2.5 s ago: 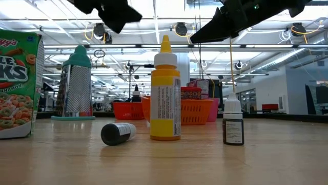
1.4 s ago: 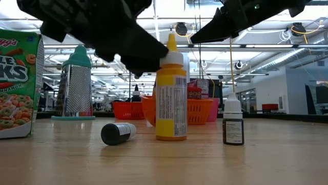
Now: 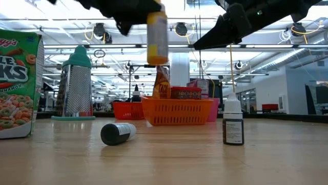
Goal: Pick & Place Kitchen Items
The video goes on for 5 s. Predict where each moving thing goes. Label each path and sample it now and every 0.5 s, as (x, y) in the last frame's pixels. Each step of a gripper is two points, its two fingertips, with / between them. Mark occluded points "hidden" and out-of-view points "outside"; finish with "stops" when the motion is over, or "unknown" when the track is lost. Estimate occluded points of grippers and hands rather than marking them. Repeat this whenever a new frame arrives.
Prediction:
yellow squeeze bottle: (157, 30) (137, 47) (126, 62) (120, 69) (124, 80) (127, 91) (129, 98) (129, 102) stops
robot's left gripper: (162, 18)/(161, 12) (137, 35)/(139, 32) (128, 54)/(131, 53) (122, 60)/(126, 60) (127, 71)/(130, 71) (130, 82)/(133, 82) (133, 89)/(136, 89) (131, 94)/(135, 94) (129, 93)/(138, 92) (136, 67)/(143, 62) (146, 56)/(149, 48)
robot's right gripper: (195, 47)/(196, 48) (193, 43)/(194, 45) (193, 43)/(194, 45) (193, 43)/(194, 45) (193, 43)/(194, 45) (193, 43)/(194, 45) (193, 43)/(194, 45) (193, 43)/(194, 45) (193, 43)/(194, 45) (193, 43)/(194, 45) (211, 56)/(201, 61)

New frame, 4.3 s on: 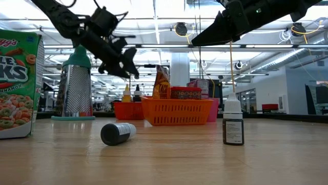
small dark dropper bottle with white cap: (233, 121) (233, 121) (233, 121) (233, 121) (234, 121) (235, 122) (230, 106) (203, 59) (177, 30) (172, 28) (170, 28)
robot's left gripper: (131, 77)/(139, 75) (144, 59)/(148, 52) (146, 54)/(150, 45) (147, 54)/(150, 45) (147, 54)/(150, 45) (146, 54)/(150, 45) (146, 54)/(150, 45) (147, 52)/(150, 43) (155, 28)/(154, 15) (163, 34)/(164, 22) (176, 33)/(178, 21)
robot's right gripper: (193, 43)/(194, 45) (201, 42)/(195, 48) (227, 82)/(212, 86) (245, 93)/(220, 100) (246, 90)/(225, 98) (235, 105)/(220, 109) (229, 108)/(224, 109) (194, 37)/(193, 39) (173, 26)/(173, 28) (168, 19)/(169, 21) (168, 20)/(169, 22)

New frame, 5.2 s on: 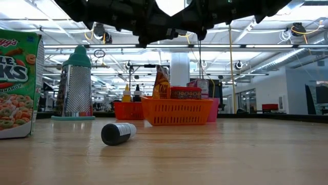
small dark dropper bottle with white cap: (170, 29) (169, 30) (167, 33) (147, 46) (141, 63) (137, 80) (135, 89) hidden hidden hidden hidden
robot's left gripper: (178, 35)/(180, 27) (178, 33)/(179, 32) (175, 38)/(175, 36) (150, 48)/(152, 48) (139, 69)/(141, 69) (136, 84)/(138, 84) (136, 89)/(141, 89) (138, 89)/(145, 88) (144, 84)/(151, 83) stops
robot's right gripper: (169, 23)/(169, 24) (169, 24)/(169, 26) (170, 24)/(171, 30) (175, 23)/(175, 29) (176, 17)/(175, 24) (176, 17)/(175, 24) (177, 20)/(176, 27) (184, 29)/(182, 35) (234, 17)/(218, 31) outside/(270, 26) outside/(299, 67)

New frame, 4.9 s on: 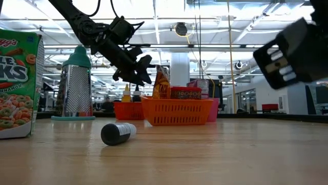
small red bottle with yellow cap: hidden hidden hidden hidden (303, 67) (207, 17) (183, 30) (182, 40) (178, 36) (178, 36) (173, 39)
robot's left gripper: (144, 84)/(151, 83) (144, 84)/(151, 83) (144, 84)/(151, 83) (144, 84)/(151, 83) (144, 84)/(151, 83) (150, 81)/(156, 79) (166, 64)/(169, 61) (176, 47)/(176, 42) (177, 43)/(178, 37) (177, 41)/(177, 41) (176, 44)/(176, 44)
robot's right gripper: outside/(296, 60) outside/(320, 61) outside outside (304, 58)/(293, 63) (198, 9)/(197, 12) (177, 29)/(177, 29) (177, 39)/(178, 39) (173, 35)/(173, 35) stops

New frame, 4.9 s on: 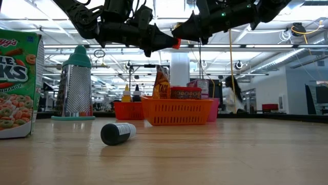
small red bottle with yellow cap: (177, 36) (158, 52) (141, 65) (134, 70) (127, 74) hidden hidden hidden hidden hidden hidden
robot's left gripper: (177, 43)/(177, 43) (166, 60)/(166, 60) (133, 72)/(134, 72) (126, 77)/(127, 77) (125, 77)/(128, 77) (127, 77)/(131, 77) (116, 57)/(119, 55) (62, 50)/(59, 41) (16, 55)/(10, 47) (13, 58)/(7, 52) (6, 68)/outside
robot's right gripper: (172, 33)/(174, 35) (181, 45)/(183, 47) (185, 53)/(187, 54) (183, 47)/(184, 49) (183, 47)/(184, 49) (182, 47)/(184, 49) (181, 40)/(182, 42) stops

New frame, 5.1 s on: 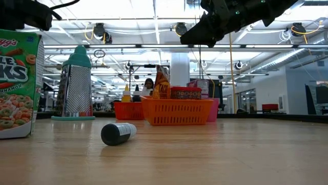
blue Frosted Flakes cereal box: hidden hidden hidden (70, 50) (118, 52) (144, 64) (164, 76) (161, 88) (161, 94) (163, 97) (164, 99)
pink plastic basket: (191, 110) (191, 110) (191, 110) (191, 110) (191, 110) (191, 110) (190, 110) (190, 110) (188, 110) (185, 110) (184, 109)
robot's left gripper: (3, 69)/outside outside (17, 53)/(17, 53) (72, 33)/(72, 33) (117, 37)/(117, 37) (148, 51)/(148, 51) (162, 63)/(162, 63) (159, 75)/(159, 75) (156, 81)/(156, 81) (155, 81)/(156, 81) (152, 72)/(153, 72)
robot's right gripper: (181, 40)/(182, 42) (181, 40)/(182, 42) (181, 40)/(182, 42) (182, 41)/(182, 43) (183, 44)/(184, 46) (184, 44)/(184, 47) (184, 44)/(184, 46) (185, 47)/(185, 49) stops

